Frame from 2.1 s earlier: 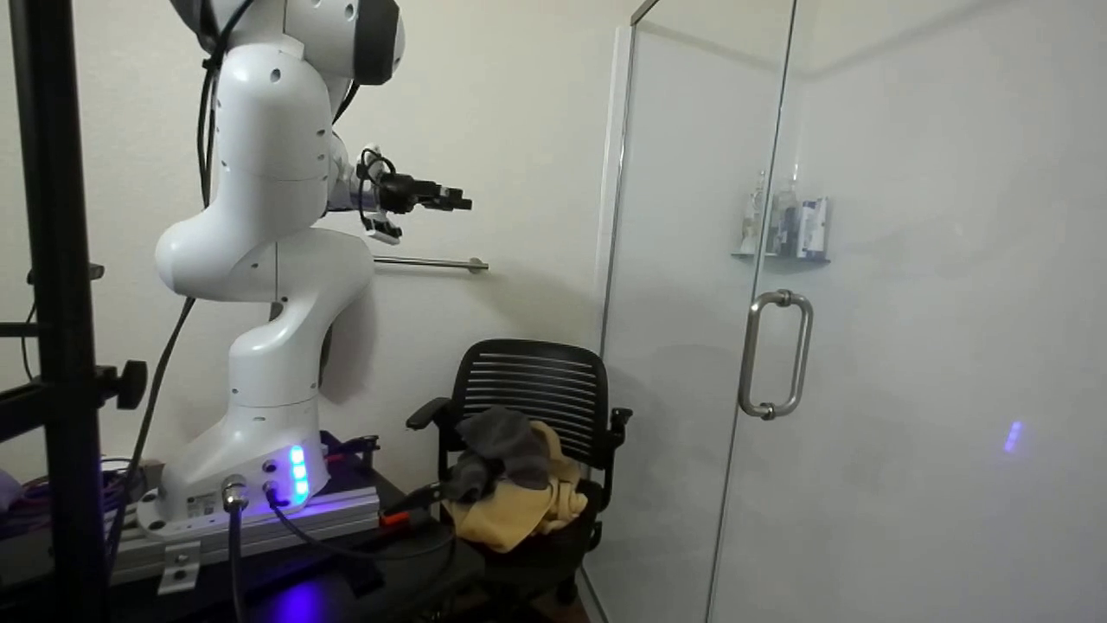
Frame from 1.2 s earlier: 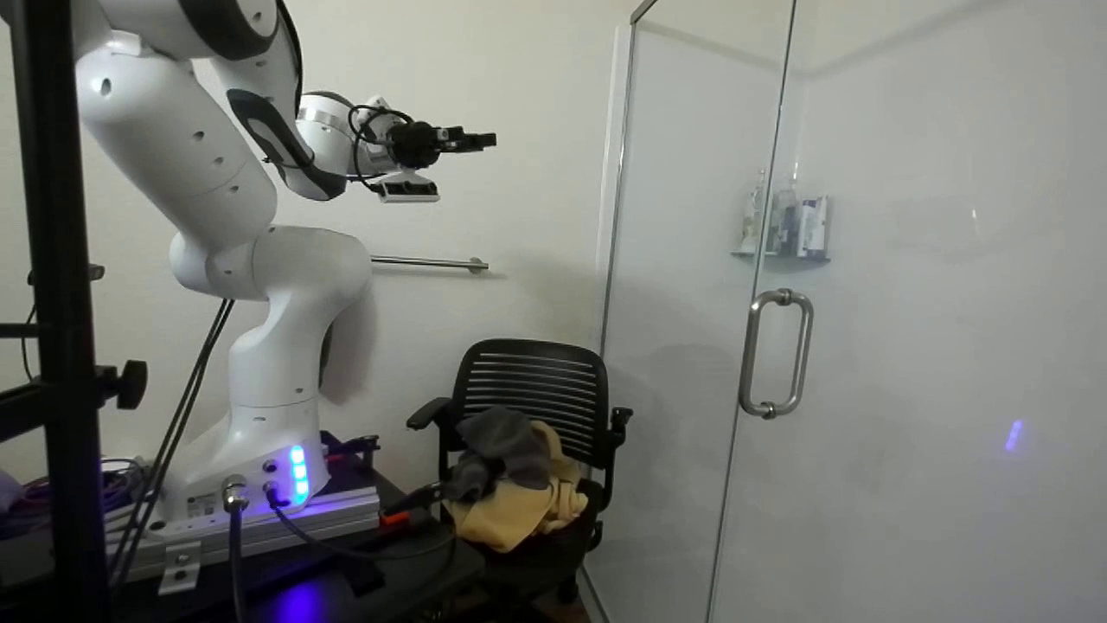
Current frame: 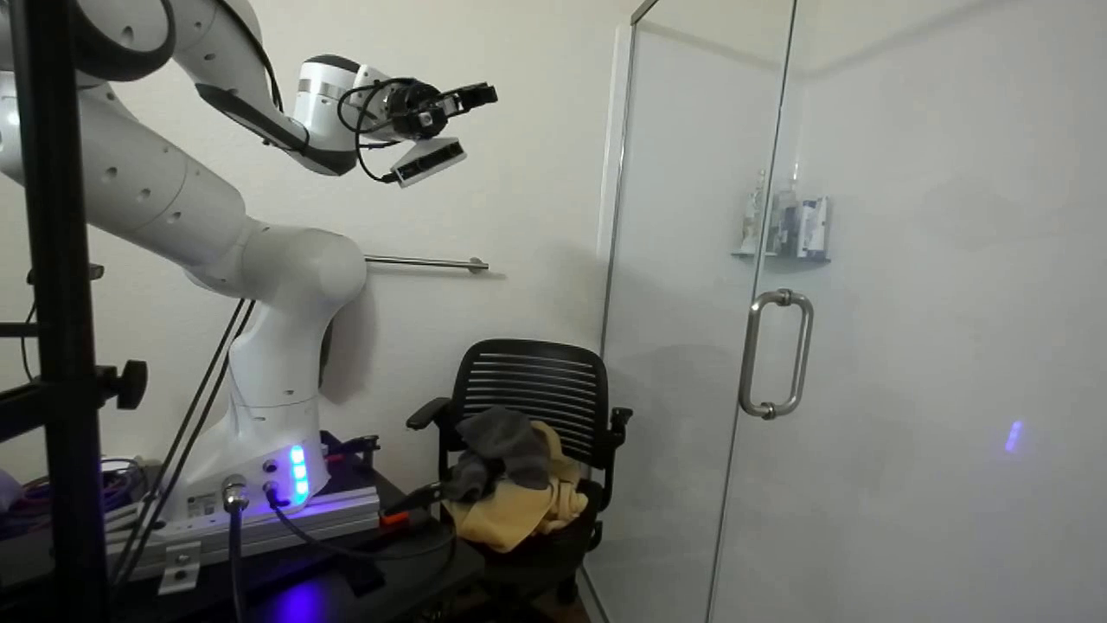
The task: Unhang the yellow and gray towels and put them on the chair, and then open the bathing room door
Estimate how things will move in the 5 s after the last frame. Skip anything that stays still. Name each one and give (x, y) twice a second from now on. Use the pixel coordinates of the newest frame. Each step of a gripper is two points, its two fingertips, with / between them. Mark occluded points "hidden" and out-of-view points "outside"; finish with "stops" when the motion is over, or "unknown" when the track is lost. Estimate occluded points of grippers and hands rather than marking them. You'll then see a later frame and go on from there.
gripper: (448, 114)/(494, 95) (507, 105)/(565, 66) (541, 181)/(603, 153) (573, 247)/(629, 226) (580, 266)/(638, 235) (591, 252)/(648, 215) (626, 278)/(679, 254) (658, 287)/(711, 273) (663, 288)/(716, 272) (684, 292)/(731, 285) (717, 319)/(764, 317)

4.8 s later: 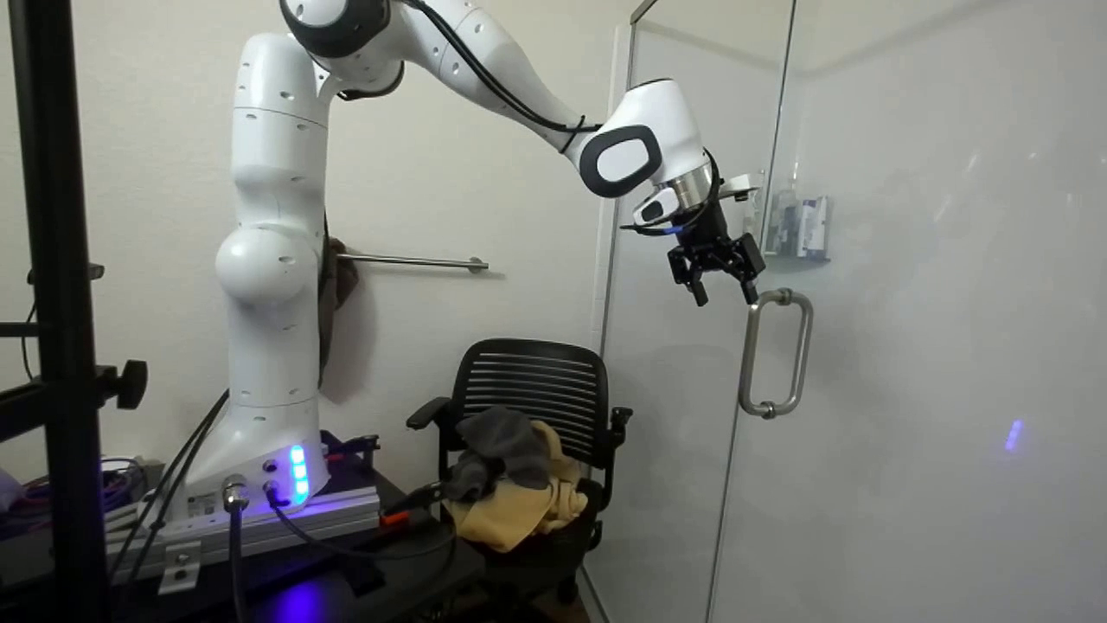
gripper: (705, 306)/(752, 303) (721, 324)/(768, 322) (719, 305)/(766, 306) (721, 309)/(768, 312) (738, 323)/(783, 331) (742, 322)/(786, 330) (754, 329)/(775, 333) (754, 330)/(764, 332) (724, 331)/(730, 331) (720, 308)/(724, 307) (708, 303)/(736, 300)

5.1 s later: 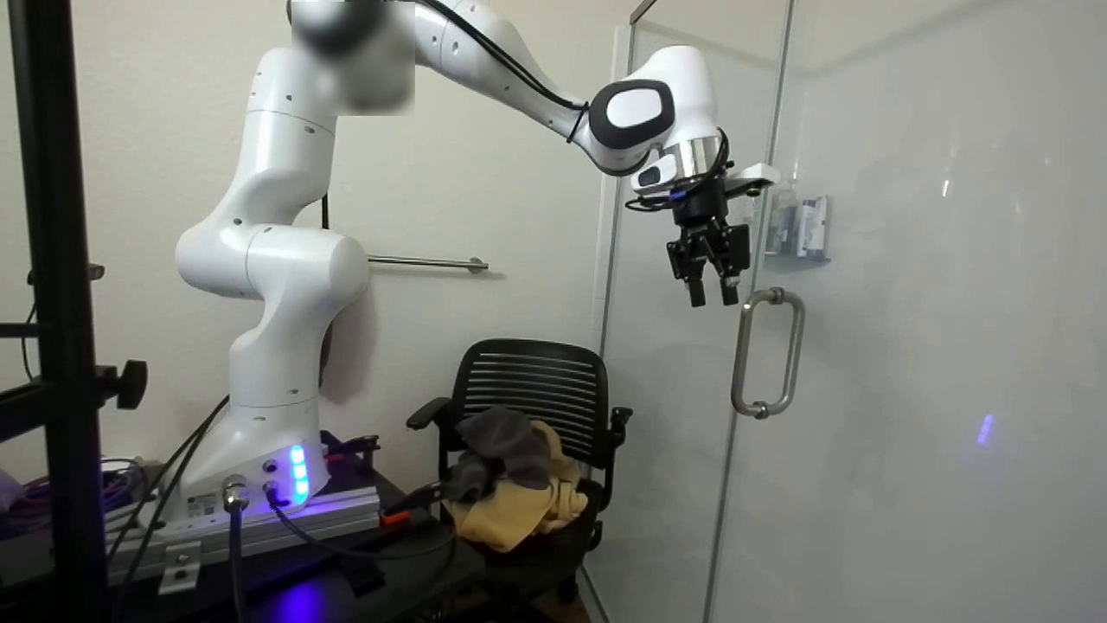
gripper: (702, 306)/(733, 304) (685, 319)/(728, 313) (683, 332)/(722, 324) (675, 338)/(710, 332) (712, 285)/(750, 276) (703, 290)/(742, 289) (708, 350)/(750, 362) (721, 347)/(765, 354) (724, 348)/(767, 355) (721, 338)/(762, 343) (735, 345)/(755, 348)

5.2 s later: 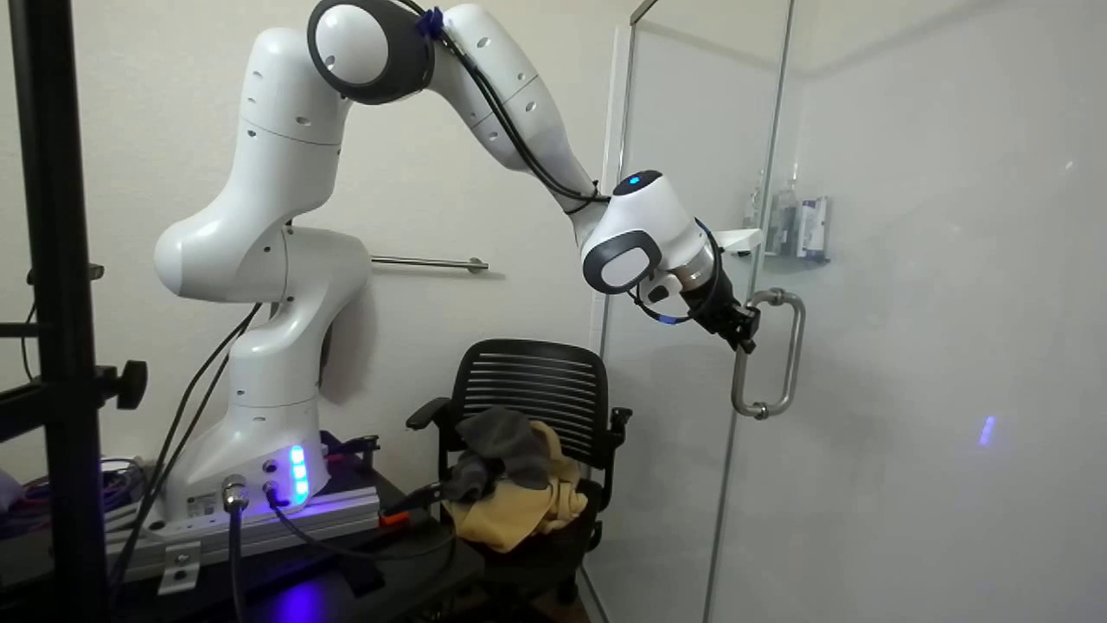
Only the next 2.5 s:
glass shower door: (924, 315) (920, 315) (913, 315) (904, 315) (891, 315) (883, 315)
gripper: (740, 347)/(751, 348) (732, 347)/(742, 349) (718, 348)/(727, 350) (699, 349)/(708, 350) (674, 351)/(682, 352) (655, 353)/(662, 354)

